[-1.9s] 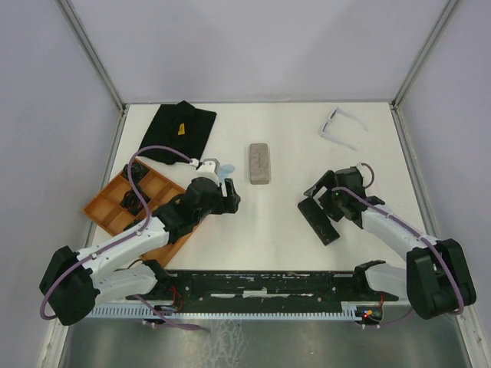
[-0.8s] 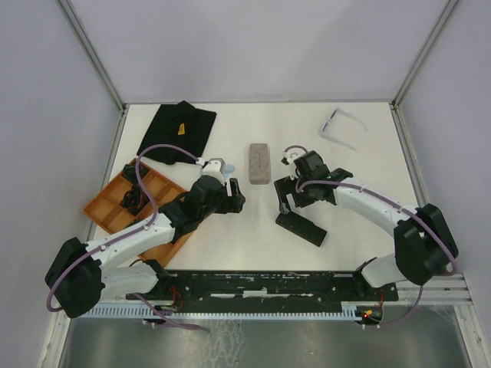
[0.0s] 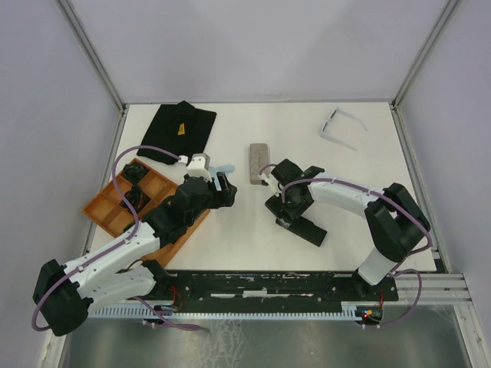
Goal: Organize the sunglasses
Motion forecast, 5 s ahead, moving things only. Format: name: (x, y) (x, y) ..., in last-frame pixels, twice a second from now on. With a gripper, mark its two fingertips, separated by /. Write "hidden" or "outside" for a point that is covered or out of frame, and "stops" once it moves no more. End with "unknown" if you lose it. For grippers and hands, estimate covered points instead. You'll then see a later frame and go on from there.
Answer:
black folding glasses case: (301, 228) (294, 225) (293, 225) (293, 225) (291, 222) (277, 203) (270, 200) (270, 200) (270, 200) (270, 200) (265, 201)
robot's left gripper: (215, 188)/(235, 188) (215, 188)/(235, 188) (215, 192)/(235, 192) (215, 192)/(235, 192) (215, 192)/(235, 192) (215, 193)/(236, 193) (218, 192)/(238, 192) (247, 191)/(272, 193) (257, 191)/(281, 191) (258, 193)/(276, 193) (256, 193)/(270, 192)
robot's right gripper: (284, 226)/(298, 213) (274, 212)/(291, 207) (263, 201)/(286, 197) (278, 222)/(299, 211) (283, 229)/(297, 222) (265, 202)/(281, 200) (261, 195)/(283, 194) (299, 201)/(319, 208) (299, 207)/(319, 214) stops

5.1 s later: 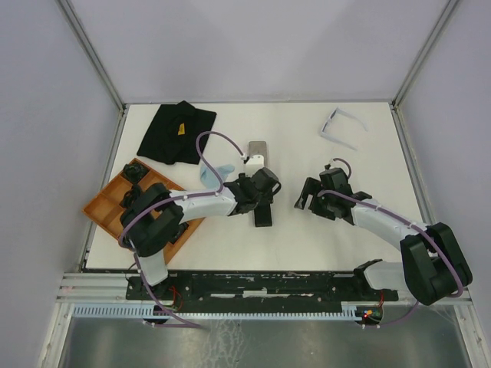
robot's left gripper: (254, 194)/(268, 193) (256, 192)/(265, 191) (255, 190)/(278, 188) (252, 195)/(274, 194) (256, 196)/(271, 195) (255, 196)/(270, 195) (257, 192)/(270, 190) stops
robot's right gripper: (296, 205)/(315, 212) (284, 196)/(301, 203) (289, 199)/(307, 206) (290, 200)/(309, 207) (290, 200)/(309, 207) (288, 195)/(306, 202) (279, 194)/(295, 202) (268, 204)/(283, 210) (273, 204)/(279, 206) (267, 206)/(278, 209) (270, 204)/(273, 205)

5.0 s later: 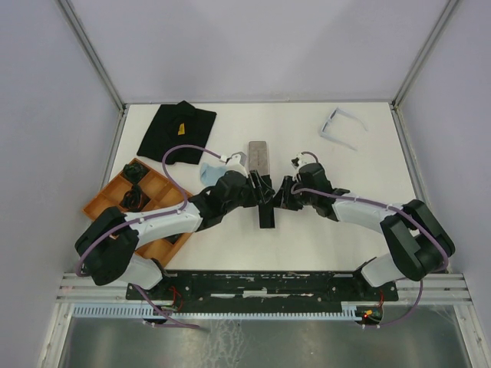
black folding glasses case: (265, 202) (267, 202) (273, 200) (275, 202) (278, 198) (282, 197) (274, 207) stops
robot's left gripper: (260, 193)/(273, 191) (261, 193)/(273, 191) (253, 190)/(264, 188) (252, 194)/(259, 193) (246, 196)/(260, 194) (217, 182)/(233, 179) (189, 184)/(206, 179) (189, 187)/(206, 182) (205, 190)/(222, 187) (212, 191)/(229, 188) (212, 191)/(230, 189)
robot's right gripper: (270, 204)/(273, 205) (271, 204)/(271, 204) (280, 200)/(280, 200) (287, 201)/(287, 201) (286, 195)/(286, 195) (285, 192)/(285, 192) (276, 197)/(276, 197) (272, 205)/(277, 187) (291, 198)/(311, 193) (292, 209)/(307, 210) (297, 211)/(299, 211)

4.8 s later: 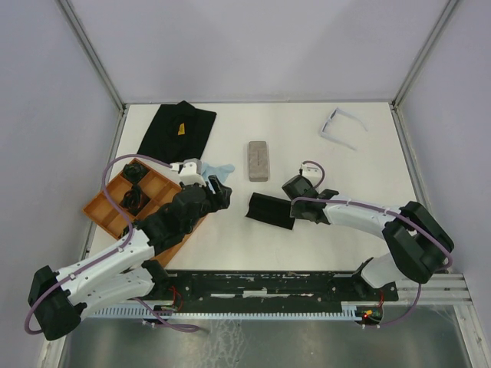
black folding glasses case: (271, 211) (272, 204) (271, 191) (268, 183) stops
light blue cleaning cloth: (216, 174) (216, 174) (216, 174) (216, 174) (216, 174) (216, 174) (216, 174) (216, 174) hidden hidden (260, 228)
robot's left gripper: (212, 191)/(230, 189) (213, 192)/(230, 190) (213, 193)/(230, 191) (212, 192)/(230, 190) (211, 188)/(228, 185) (211, 182)/(224, 179) (208, 182)/(220, 179) (212, 185)/(218, 184) (225, 197)/(225, 197) (245, 226)/(245, 226) (274, 235)/(274, 235)
robot's right gripper: (295, 211)/(302, 212) (296, 205)/(296, 205) (294, 186)/(294, 186) (291, 177)/(291, 177) (286, 174)/(297, 174) (299, 179)/(311, 179) (300, 186)/(312, 186) (300, 186)/(311, 186) (301, 185)/(312, 185) (304, 186)/(315, 186) (310, 190)/(322, 190)

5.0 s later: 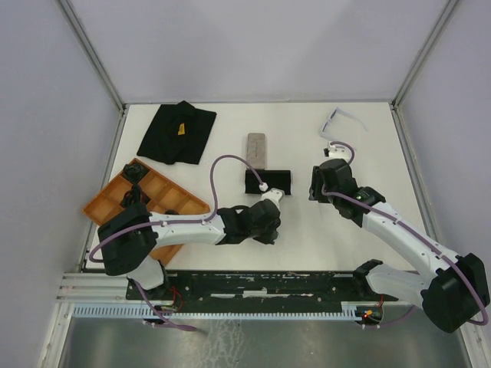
robot's left gripper: (276, 236)/(276, 236) (269, 226)/(279, 231) (249, 210)/(256, 213) (250, 210)/(258, 214) (253, 213)/(261, 217) (255, 214)/(259, 216) (254, 217)/(254, 217) (253, 214)/(253, 214) (275, 202)/(275, 202) (246, 230)/(246, 230) (241, 231)/(241, 231)
robot's right gripper: (310, 190)/(322, 190) (311, 192)/(324, 193) (308, 195)/(321, 195) (308, 196)/(321, 196) (308, 197)/(321, 197) (308, 199)/(322, 199) (308, 199)/(322, 199) (299, 201)/(311, 200) (307, 196)/(320, 196) (304, 200)/(319, 200) (284, 211)/(293, 210)

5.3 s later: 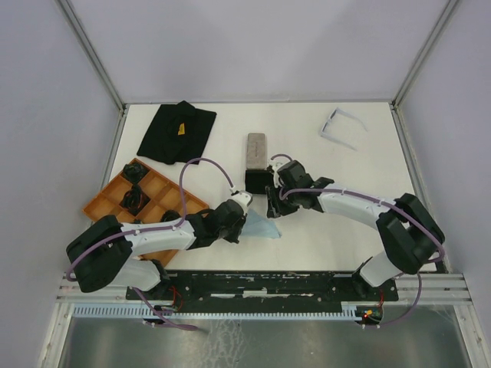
light blue cleaning cloth: (259, 225) (259, 225) (260, 225) (261, 224) (263, 221) (265, 213) (268, 225) (268, 228) (269, 220) stops
robot's left gripper: (240, 231)/(240, 231) (241, 231)/(241, 231) (241, 230)/(241, 230) (242, 230)/(242, 230) (244, 222)/(244, 222) (247, 206)/(247, 206) (250, 220)/(250, 220) (248, 219)/(248, 219) (253, 204)/(253, 204) (256, 208)/(256, 208) (256, 208)/(256, 208)
robot's right gripper: (268, 215)/(275, 213) (268, 221)/(274, 218) (267, 225)/(273, 221) (270, 222)/(270, 222) (272, 212)/(272, 212) (279, 205)/(279, 205) (284, 223)/(284, 223) (283, 221)/(283, 221) (284, 202)/(284, 202) (287, 208)/(287, 208) (284, 206)/(284, 206)

